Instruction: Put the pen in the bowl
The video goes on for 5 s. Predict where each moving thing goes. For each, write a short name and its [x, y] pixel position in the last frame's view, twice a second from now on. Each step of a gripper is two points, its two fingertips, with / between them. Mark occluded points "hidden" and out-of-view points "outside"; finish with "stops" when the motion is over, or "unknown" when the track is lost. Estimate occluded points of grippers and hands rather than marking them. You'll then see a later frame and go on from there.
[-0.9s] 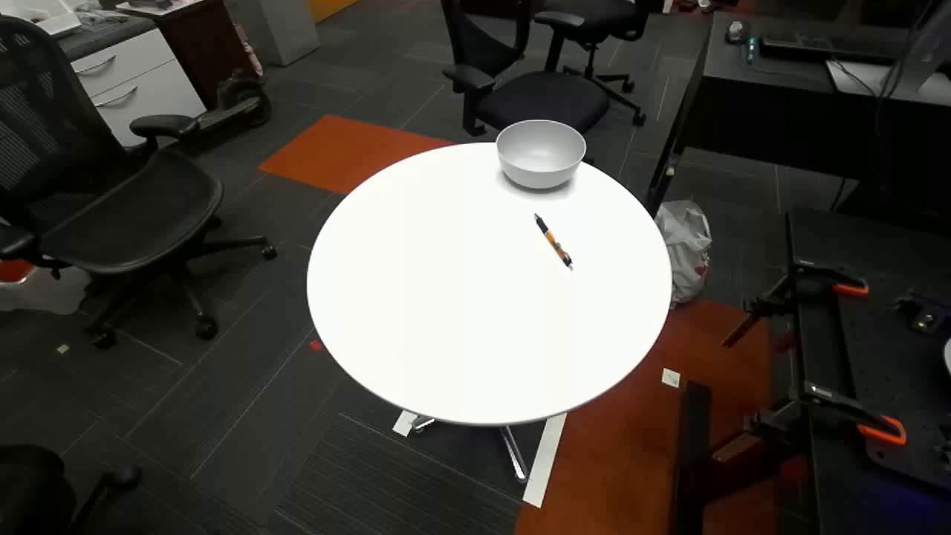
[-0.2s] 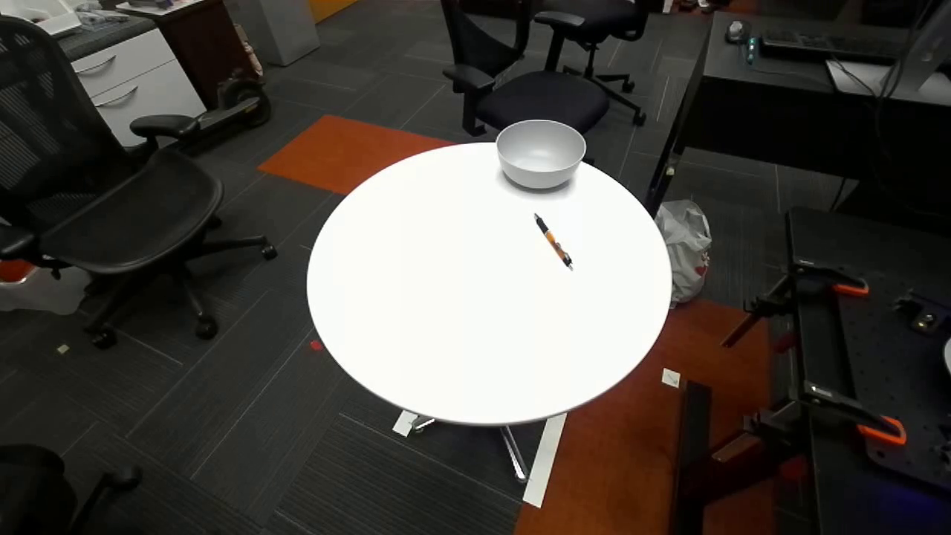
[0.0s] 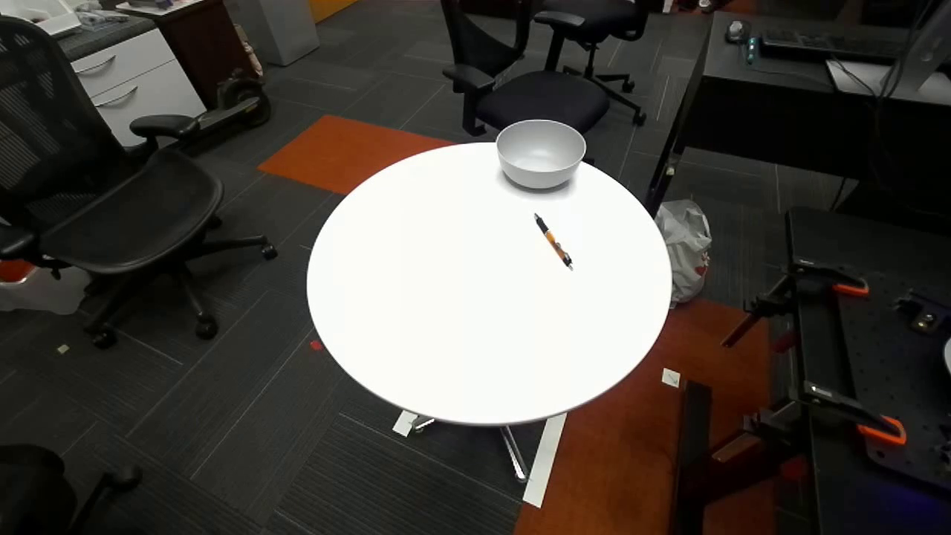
gripper: outside/[684, 3] [641, 45]/[612, 57] [608, 115]/[577, 126] [590, 164]/[559, 177] [588, 172]/[557, 185] [587, 188]/[550, 201] [567, 199]/[528, 214] [563, 208]/[525, 224] [558, 221]/[530, 232] [547, 228]/[541, 231] [539, 227]/[534, 230]

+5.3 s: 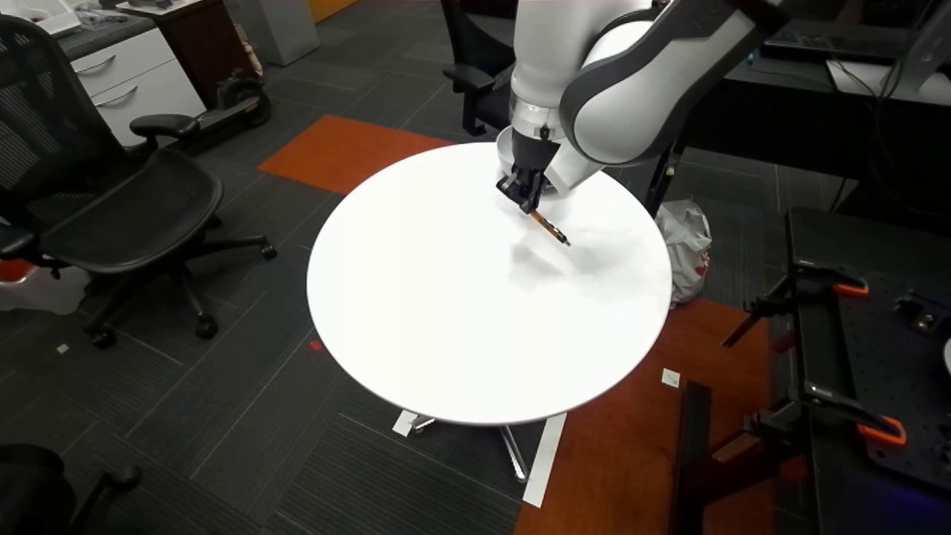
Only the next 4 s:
orange and black pen: [544, 223] [553, 157] [574, 97] [573, 96] [573, 94] [570, 96] [557, 108] [534, 144] [530, 161]
gripper: [531, 204]/[526, 208] [542, 138]/[536, 142] [565, 77]/[559, 80] [586, 63]/[580, 64] [585, 67]/[580, 69] [558, 87]/[553, 89] [544, 101]/[539, 103] [539, 103]/[527, 111] [542, 94]/[516, 110]

